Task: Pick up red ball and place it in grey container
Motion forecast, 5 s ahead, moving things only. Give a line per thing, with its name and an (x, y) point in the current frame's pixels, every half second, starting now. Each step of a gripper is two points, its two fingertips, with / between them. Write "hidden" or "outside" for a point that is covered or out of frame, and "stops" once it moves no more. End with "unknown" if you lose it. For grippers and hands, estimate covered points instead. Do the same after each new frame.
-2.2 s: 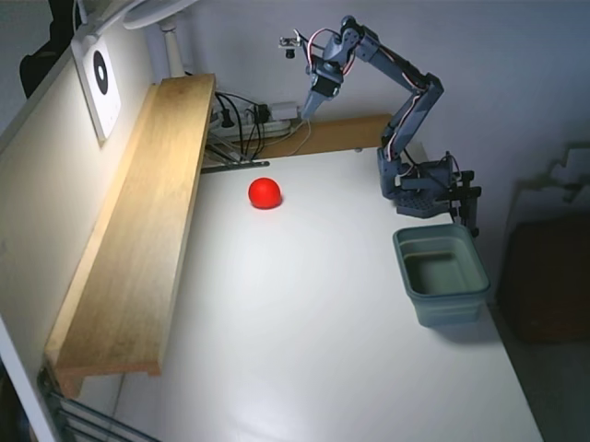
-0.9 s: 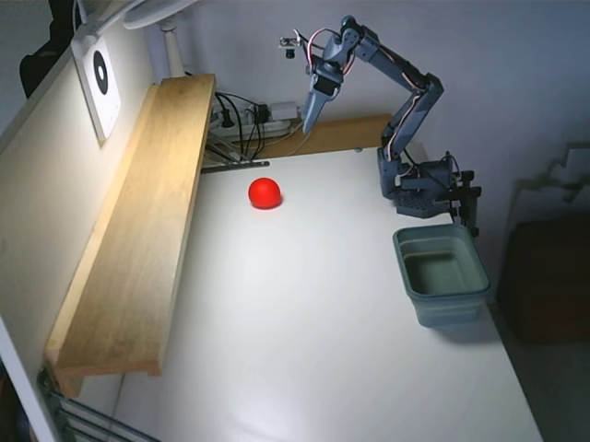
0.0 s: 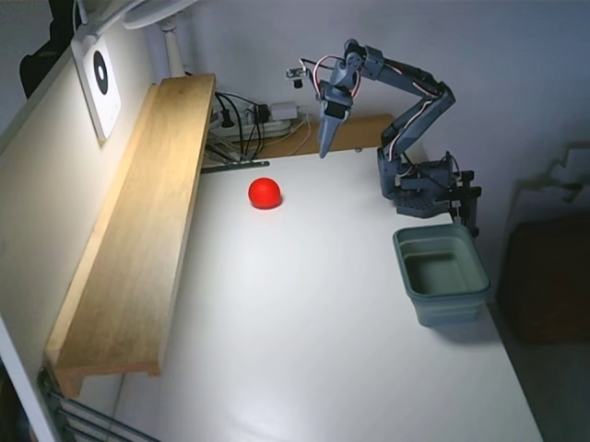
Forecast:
gripper: (319, 142)/(319, 161) (306, 149)/(305, 168) (291, 154)/(288, 173) (291, 147)/(281, 165) (279, 149)/(269, 167) (274, 152)/(264, 170) (268, 153)/(256, 170) (266, 153)/(254, 171) (264, 156)/(252, 173) (266, 165)/(254, 183) (268, 174)/(256, 192)

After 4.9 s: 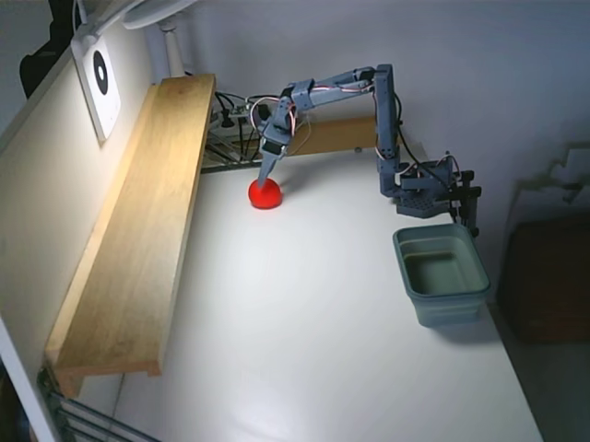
red ball: (265, 193) (265, 193) (265, 193) (265, 193) (265, 192) (265, 192) (270, 190) (276, 186) (280, 180) (275, 161) (276, 167)
gripper: (267, 172)/(256, 190) (269, 179)/(257, 198) (268, 183)/(257, 201) (271, 187)/(260, 206) (271, 189)/(263, 202) (271, 189)/(263, 201) (275, 189)/(267, 201) (286, 186)/(279, 199) (288, 183)/(281, 195) (281, 157)/(273, 169) (277, 162)/(272, 175)

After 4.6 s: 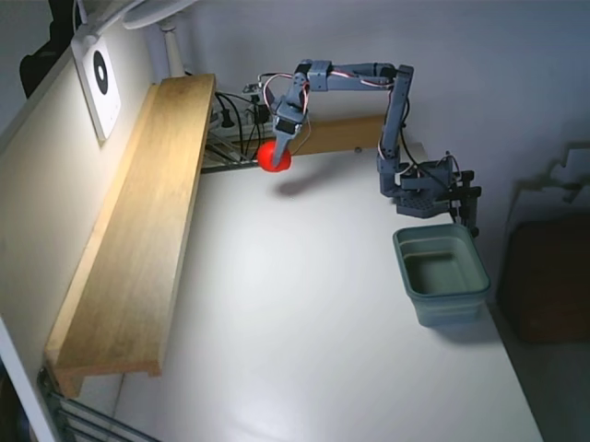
red ball: (274, 157) (277, 170) (280, 184) (289, 199) (314, 210) (325, 199) (355, 197) (409, 202) (439, 207) (437, 238) (432, 263)
gripper: (281, 155)/(273, 167) (276, 165)/(272, 178) (275, 178)/(277, 191) (285, 199)/(297, 212) (315, 220)/(336, 230) (311, 193)/(334, 202) (341, 200)/(370, 207) (396, 207)/(430, 208) (425, 207)/(462, 205) (425, 204)/(476, 201) (425, 204)/(476, 201)

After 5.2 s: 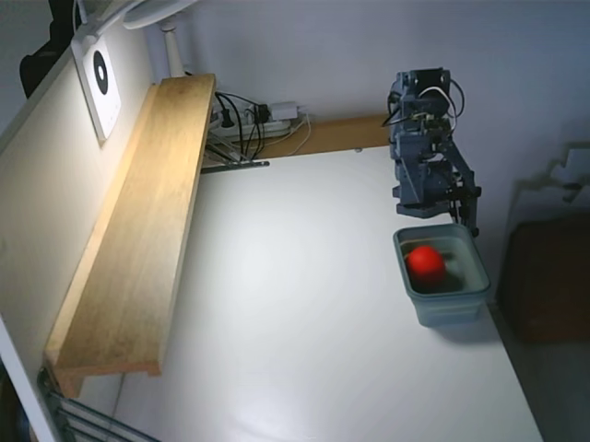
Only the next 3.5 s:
gripper: (424, 205)/(475, 201) (392, 202)/(436, 204) (342, 188)/(369, 194) (306, 164)/(316, 170) (296, 143)/(297, 146) (296, 128)/(296, 128) stops

